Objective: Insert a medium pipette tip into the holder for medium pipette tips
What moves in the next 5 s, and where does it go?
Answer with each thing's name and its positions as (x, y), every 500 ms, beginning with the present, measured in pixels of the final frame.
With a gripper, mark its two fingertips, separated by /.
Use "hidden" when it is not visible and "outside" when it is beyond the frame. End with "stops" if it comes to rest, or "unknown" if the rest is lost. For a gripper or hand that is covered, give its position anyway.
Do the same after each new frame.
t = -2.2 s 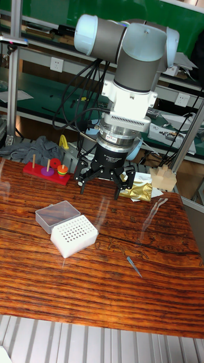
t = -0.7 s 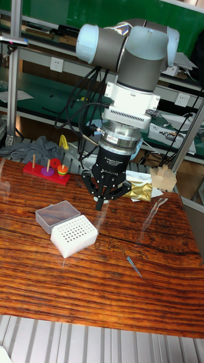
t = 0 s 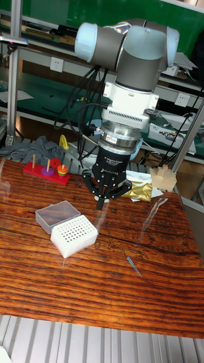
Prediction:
black two-finger gripper: (98, 209)/(101, 210) (102, 208)/(105, 208) (133, 213)/(136, 214) (147, 224)/(150, 224) (154, 236)/(157, 236) (161, 248)/(164, 248) (158, 250)/(161, 250) (153, 249)/(156, 249) (149, 250)/(152, 250) (149, 252)/(151, 252) (151, 252)/(154, 252)

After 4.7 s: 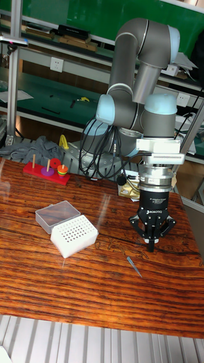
black two-finger gripper: (149, 252)/(152, 252) (152, 252)/(155, 252) (154, 252)/(157, 252) (158, 252)/(160, 252) (165, 251)/(168, 251) (167, 248)/(170, 248) (168, 244)/(170, 244) (169, 241)/(172, 241) (166, 244)/(169, 244) (161, 248)/(164, 248) (156, 252)/(159, 252)

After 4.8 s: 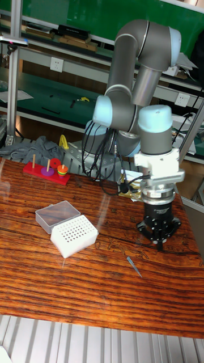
black two-finger gripper: (159, 250)/(162, 250) (151, 255)/(154, 255) (144, 259)/(146, 259) (139, 261)/(142, 261) (137, 260)/(140, 260) (134, 260)/(137, 260) (135, 263)/(140, 263) (139, 269)/(146, 268) (141, 273)/(150, 271) (140, 274)/(149, 272) (137, 269)/(145, 267)

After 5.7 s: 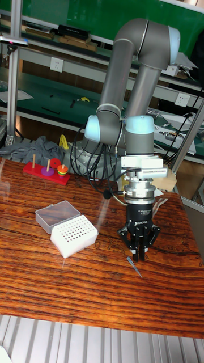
black two-finger gripper: (136, 262)/(142, 261) (134, 260)/(141, 259) (133, 260)/(140, 259) (132, 259)/(139, 258) (132, 260)/(138, 259) (132, 261)/(137, 260) (131, 262)/(137, 261) (131, 263)/(137, 262) (130, 261)/(136, 260) (129, 260)/(136, 259) (129, 260)/(136, 259)

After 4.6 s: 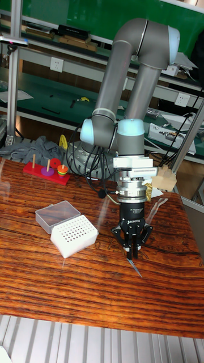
black two-finger gripper: (129, 259)/(135, 258) (129, 260)/(136, 259) (129, 261)/(136, 260) (128, 261)/(136, 260) (128, 263)/(136, 262) (128, 264)/(135, 263) (129, 266)/(136, 265) (129, 267)/(135, 266) (128, 267)/(134, 266) stops

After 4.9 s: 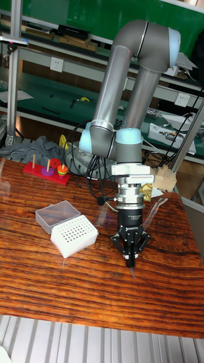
translucent blue pipette tip: (131, 268) (131, 268) (133, 268) (135, 269) (138, 272) (139, 274) (137, 272) (135, 270) (133, 265) (132, 261) (132, 259)
black two-finger gripper: (128, 267)/(133, 267) (129, 267)/(133, 267) (131, 268)/(135, 267) (133, 268)/(137, 268) (135, 271)/(140, 270) (137, 273)/(141, 272) (135, 271)/(139, 271) (133, 269)/(137, 268) (131, 264)/(135, 264) (130, 260)/(134, 260) (130, 258)/(134, 258)

